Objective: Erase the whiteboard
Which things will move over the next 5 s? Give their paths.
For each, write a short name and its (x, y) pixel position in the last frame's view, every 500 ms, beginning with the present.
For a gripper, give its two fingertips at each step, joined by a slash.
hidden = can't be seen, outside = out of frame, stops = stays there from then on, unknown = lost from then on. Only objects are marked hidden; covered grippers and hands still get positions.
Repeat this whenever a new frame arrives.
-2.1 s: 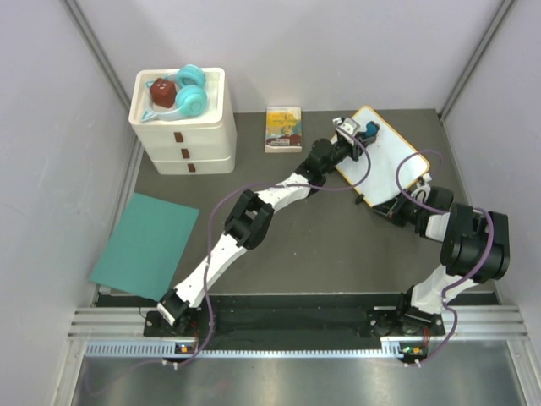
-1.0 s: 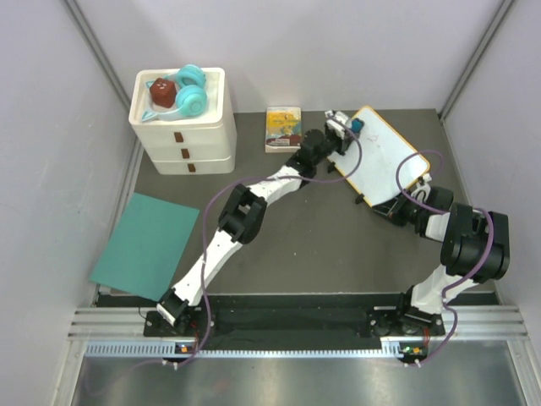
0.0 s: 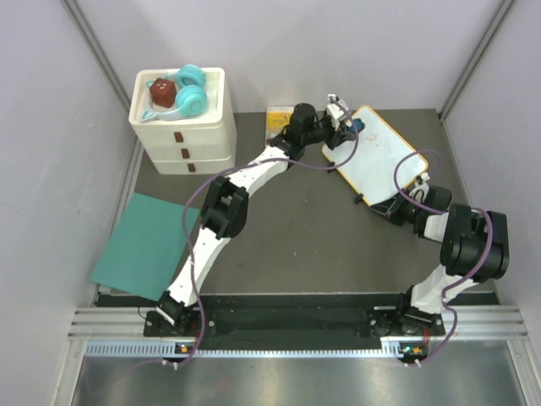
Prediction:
blue eraser: (358, 127) (354, 138) (369, 138) (387, 151) (365, 141) (361, 131) (370, 137) (357, 138) (368, 139) (363, 137) (350, 130)
yellow-framed whiteboard: (375, 156) (375, 156) (375, 156) (375, 156) (374, 159) (369, 165) stops
robot's left gripper: (351, 131)/(353, 135) (350, 141)/(352, 144) (362, 135)/(364, 138) (385, 154)/(387, 157) (356, 146)/(359, 148) (358, 133)/(361, 136) (367, 145)/(370, 148) (352, 141)/(354, 144) (361, 138)/(363, 142) (353, 138)/(356, 141) (347, 136)/(350, 138)
robot's right gripper: (371, 208)/(372, 209) (371, 208)/(372, 209) (371, 208)/(371, 209) (371, 209)/(372, 210) (370, 214)/(371, 215) (368, 221)/(369, 222) (367, 223)/(368, 224) (362, 236)/(362, 236) stops

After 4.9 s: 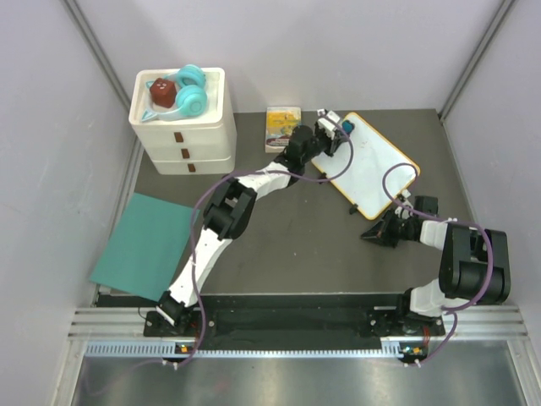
blue eraser: (347, 129) (375, 139) (367, 133) (364, 136) (365, 136) (367, 146) (370, 142) (361, 140) (342, 152) (324, 161) (307, 141)
robot's left gripper: (343, 133)/(346, 136) (370, 140)/(373, 144) (363, 132)/(366, 135) (357, 146)/(360, 149) (364, 134)/(367, 137) (361, 158)/(364, 162) (370, 138)/(374, 142) (354, 144)/(357, 147) (332, 160)/(335, 163) (315, 169)/(319, 171) (303, 145)/(306, 147)

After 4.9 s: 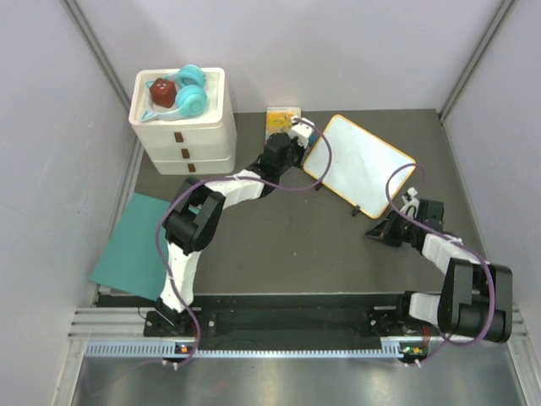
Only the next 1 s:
blue eraser: (310, 140) (280, 145) (266, 188)
robot's left gripper: (304, 146)/(308, 148) (276, 155)/(280, 156) (250, 200)/(275, 201)

